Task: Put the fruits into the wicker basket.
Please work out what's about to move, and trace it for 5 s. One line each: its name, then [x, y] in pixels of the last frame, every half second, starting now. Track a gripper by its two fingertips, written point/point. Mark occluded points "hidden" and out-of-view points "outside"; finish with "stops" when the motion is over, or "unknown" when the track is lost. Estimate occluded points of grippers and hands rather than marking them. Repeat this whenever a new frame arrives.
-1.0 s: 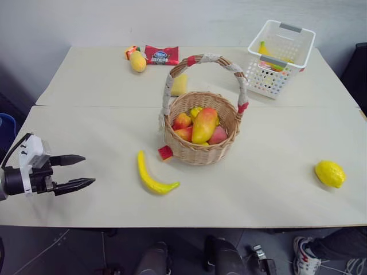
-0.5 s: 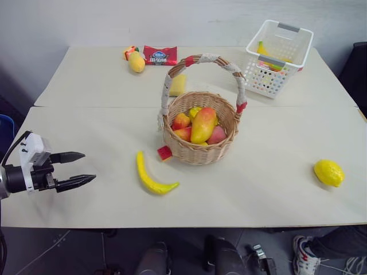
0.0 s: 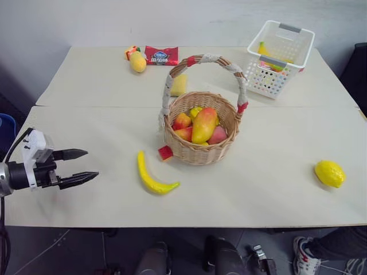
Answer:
red and orange toy block: [166, 153] [166, 153] [165, 151] [154, 146] [71, 159] [64, 162] [57, 165] [51, 168] [51, 168] [50, 169] [53, 168]
yellow banana: [151, 179] [151, 179] [151, 179] [149, 179] [151, 179] [149, 180] [144, 180] [141, 182] [146, 184] [164, 132] [167, 115]
yellow lemon: [330, 174] [330, 174] [329, 173] [325, 172] hidden hidden [319, 166] [315, 164] stops
wicker basket with fruit: [202, 119] [202, 119] [203, 119] [200, 119] [202, 119] [200, 119] [193, 118] [189, 117] stops
left gripper: [88, 152]/[99, 173] [154, 143]/[164, 164] [158, 141]/[167, 157] [151, 140]/[158, 148] [67, 155]/[76, 160] [46, 154]/[71, 162] [79, 156]/[84, 186] [94, 161]/[92, 197] [102, 154]/[101, 189] [127, 133]/[126, 169] [140, 130]/[139, 163]
right gripper: outside [302, 176]/[292, 218] [270, 159]/[261, 195] [260, 153]/[253, 190] [241, 155]/[239, 194] [235, 155]/[233, 190] [187, 166]/[186, 197] [151, 178]/[151, 203] [158, 188]/[157, 199] [179, 141]/[174, 155] [185, 120]/[178, 132]

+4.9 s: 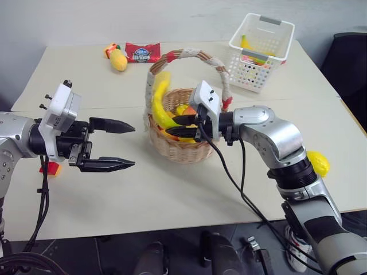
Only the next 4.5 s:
red and orange toy block: [51, 168] [60, 164] hidden hidden hidden [58, 165] hidden hidden hidden hidden
yellow banana: [164, 114] [179, 119] [181, 120] [182, 120] [181, 120] [179, 121] [177, 121] [176, 121] [174, 115] [235, 103]
yellow lemon: [315, 164] [320, 168] [321, 168] [323, 168] [271, 140] [204, 118] [183, 122] [178, 125] [177, 111] [244, 103]
wicker basket with fruit: [189, 117] [195, 117] [195, 117] [196, 117] [194, 117] [193, 117] [191, 117] [190, 117] [192, 112] [262, 107]
left gripper: [136, 129]/[135, 163] [158, 130]/[156, 164] [184, 136]/[182, 170] [187, 137]/[186, 172] [168, 124]/[172, 156] [156, 112]/[163, 142] [161, 112]/[168, 141] [167, 110]/[173, 140] [168, 107]/[174, 138] [179, 103]/[184, 134]
right gripper: [171, 119]/[165, 131] [238, 123]/[229, 139] [316, 150]/[302, 160] [326, 160]/[309, 169] [272, 133]/[254, 147] [206, 108]/[189, 125] [224, 106]/[205, 121] [234, 102]/[213, 110] [224, 103]/[215, 107] [299, 99]/[294, 103]

